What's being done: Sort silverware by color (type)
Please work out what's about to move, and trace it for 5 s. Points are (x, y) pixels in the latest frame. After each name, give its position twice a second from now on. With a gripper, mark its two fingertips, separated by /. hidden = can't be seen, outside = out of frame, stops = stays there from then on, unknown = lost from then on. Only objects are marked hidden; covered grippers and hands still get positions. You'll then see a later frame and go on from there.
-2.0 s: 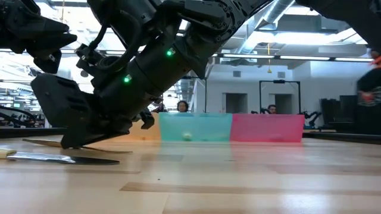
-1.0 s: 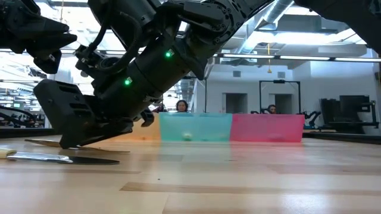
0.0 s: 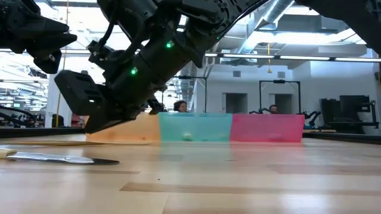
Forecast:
gold fork: (68, 143) (69, 143) (70, 144) (74, 144) (81, 143) (82, 141) (86, 129) (95, 108) (106, 93) (117, 92) (129, 96)
robot's right gripper: (91, 130)/(91, 130) (52, 100)/(62, 99) (70, 120)/(91, 120) (82, 156)/(100, 153) (95, 158)/(97, 158) (95, 140)/(97, 139) (89, 135)/(90, 135) (99, 95)/(100, 95) (109, 86)/(111, 86) (120, 91)/(122, 91) (133, 93)/(134, 93)

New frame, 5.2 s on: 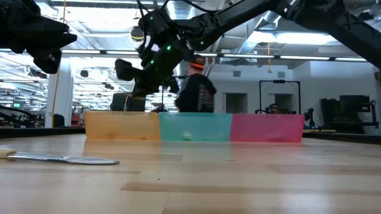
gold fork: (134, 97) (135, 107) hidden hidden hidden hidden hidden hidden hidden hidden hidden
robot's left gripper: (75, 37)/(70, 30) (75, 37)/(70, 30) (75, 37)/(70, 30) (75, 37)/(70, 30) (75, 37)/(70, 30) (75, 37)/(70, 30) (75, 37)/(70, 30) (75, 37)/(70, 30) (75, 37)/(70, 30) (64, 28)/(56, 19) (48, 17)/(35, 7)
robot's right gripper: (134, 94)/(135, 94) (136, 108)/(138, 108) (140, 114)/(141, 114) (139, 114)/(142, 114) (139, 114)/(142, 114) (134, 112)/(137, 113) (127, 111)/(137, 113) (116, 85)/(126, 89) (90, 58)/(101, 64) (34, 30)/(53, 42) (13, 45)/(40, 57)

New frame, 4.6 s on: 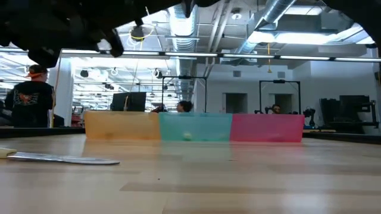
knife with cream handle: (48, 158) (48, 158) (48, 158) (47, 156) (44, 152) (40, 156) (36, 161) stops
robot's right gripper: (22, 32)/(44, 45) (3, 60)/(32, 70) outside outside/(6, 116) outside/(26, 141) outside/(11, 108) outside outside outside outside/(19, 127) outside/(25, 139)

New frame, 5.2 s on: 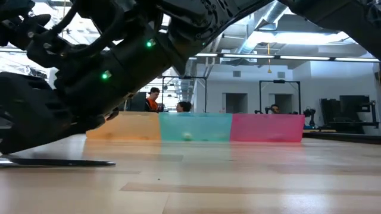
knife with cream handle: (36, 162) (36, 162) (36, 162) (34, 162) (31, 161) (30, 161) (27, 161) (31, 159) (45, 133) (69, 110) (96, 96)
robot's right gripper: (11, 153)/(43, 143) outside/(23, 111) outside outside outside outside outside outside (10, 128)/(19, 128) (55, 111)/(60, 111) (85, 96)/(89, 97)

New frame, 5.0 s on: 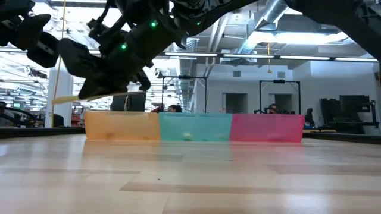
knife with cream handle: (96, 96) (110, 86) (130, 90) (161, 97) (178, 102) (186, 103) (197, 92) (208, 81) (204, 89) (202, 104) (203, 108)
robot's right gripper: (85, 96)/(89, 97) (103, 85)/(106, 86) (125, 88)/(128, 88) (156, 96)/(159, 96) (179, 103)/(182, 103) (178, 107)/(181, 107) (192, 72)/(194, 72) (206, 77)/(208, 77) (189, 88)/(191, 89) (191, 103)/(193, 104) (194, 114)/(196, 115)

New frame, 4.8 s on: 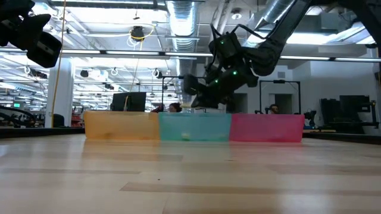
robot's right gripper: (193, 106)/(195, 107) (193, 118)/(195, 119) (191, 119)/(197, 121) (186, 91)/(192, 94) (199, 45)/(204, 50) (219, 38)/(223, 42) (223, 16)/(226, 23) outside (272, 8)/(271, 17) (292, 17)/(291, 25) (300, 28)/(299, 35)

